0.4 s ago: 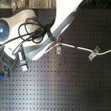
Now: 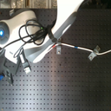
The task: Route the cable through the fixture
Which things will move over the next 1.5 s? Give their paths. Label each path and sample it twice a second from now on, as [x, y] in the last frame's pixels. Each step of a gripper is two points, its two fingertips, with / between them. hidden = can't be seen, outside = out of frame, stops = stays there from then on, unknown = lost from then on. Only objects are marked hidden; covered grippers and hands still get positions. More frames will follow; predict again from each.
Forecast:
robot's right gripper: [26, 45]/[26, 44] [27, 47]/[27, 45] [29, 48]/[29, 47] [33, 50]/[33, 49]

